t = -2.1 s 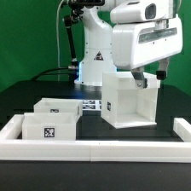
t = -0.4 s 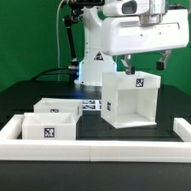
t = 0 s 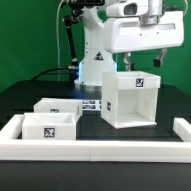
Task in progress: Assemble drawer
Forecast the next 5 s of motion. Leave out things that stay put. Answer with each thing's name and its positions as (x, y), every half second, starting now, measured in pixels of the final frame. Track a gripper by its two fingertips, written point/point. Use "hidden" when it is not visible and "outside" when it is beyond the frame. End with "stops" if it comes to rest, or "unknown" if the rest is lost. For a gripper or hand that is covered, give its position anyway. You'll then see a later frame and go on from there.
white drawer housing: (130, 99) (130, 99) (130, 99) (130, 99) (129, 100) (129, 100) (131, 105) (134, 110) (136, 111) (138, 111) (141, 112)
gripper: (133, 70)/(156, 67) (133, 71)/(156, 68) (135, 79)/(157, 76) (141, 82)/(152, 80) (146, 81)/(147, 80) (146, 81)/(147, 80) (149, 85)/(151, 85) (153, 89)/(154, 88) (157, 91)/(159, 90) (162, 92)/(164, 92) (167, 94)/(169, 94)

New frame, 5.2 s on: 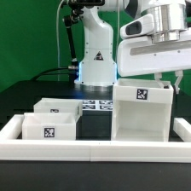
white drawer housing: (142, 112) (145, 111) (149, 110) (153, 109) (159, 111) (165, 114) (166, 115) stops
gripper: (170, 95)/(172, 94) (174, 92)/(176, 92) (173, 91)/(176, 91) (172, 89)/(174, 89) (173, 90)/(174, 90) (180, 94)/(181, 94) (180, 95)/(183, 95) (173, 94)/(189, 91) (169, 72)/outside (163, 73)/outside (145, 73)/(182, 66)

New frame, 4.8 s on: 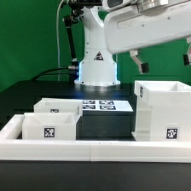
white drawer with knob: (49, 129) (49, 129) (49, 129) (49, 129) (49, 129) (49, 129) (49, 129) (49, 129) (50, 129) (53, 129) (55, 126)
gripper: (147, 72)/(184, 65) (135, 74)/(171, 67) (83, 82)/(118, 77) (83, 87)/(117, 82) (59, 100)/(93, 97) (58, 101)/(91, 97) (50, 115)/(81, 113) (52, 127)/(82, 125) (62, 131)/(82, 129) (73, 130)/(75, 130) (72, 127)/(74, 127)

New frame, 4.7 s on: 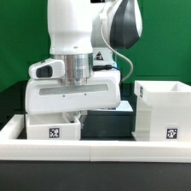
white drawer with knob: (53, 129) (57, 125) (62, 121) (71, 122) (81, 123) (94, 126) (104, 127) (113, 128) (115, 129) (117, 130) (118, 131)
gripper: (73, 130)/(75, 130) (76, 121)/(77, 121) (77, 120)/(78, 119) (83, 120)/(84, 119) (80, 120)/(81, 120) (87, 123)/(87, 123) (87, 124)/(87, 123) (100, 126)/(100, 125) (100, 127)/(100, 126) (106, 128)/(105, 128) (105, 129)/(105, 129)

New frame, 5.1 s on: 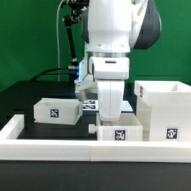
white drawer with knob: (118, 131) (120, 131) (125, 132) (129, 132) (133, 132) (135, 132) (135, 132) (135, 132) (135, 132) (135, 132) (137, 132)
gripper: (106, 129)/(106, 129) (108, 129)/(108, 128) (111, 130)/(111, 129) (113, 130)/(113, 129) (121, 130)/(121, 129) (121, 131)/(120, 128) (123, 129)/(119, 119) (112, 116)/(109, 106) (104, 122)/(101, 111) (89, 132)/(87, 119) (104, 137)/(101, 123)

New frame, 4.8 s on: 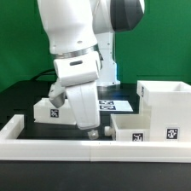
white drawer with knob: (135, 132) (141, 132) (143, 132) (147, 132) (157, 132) (162, 132) stops
gripper: (96, 137)/(94, 123) (112, 137)/(108, 123) (118, 137)/(116, 123) (118, 138)/(113, 124) (139, 137)/(132, 125) (131, 139)/(126, 125) (95, 136)/(96, 122) (73, 112)/(79, 102) (67, 107)/(77, 97) (59, 105)/(78, 96) (53, 101)/(78, 96)

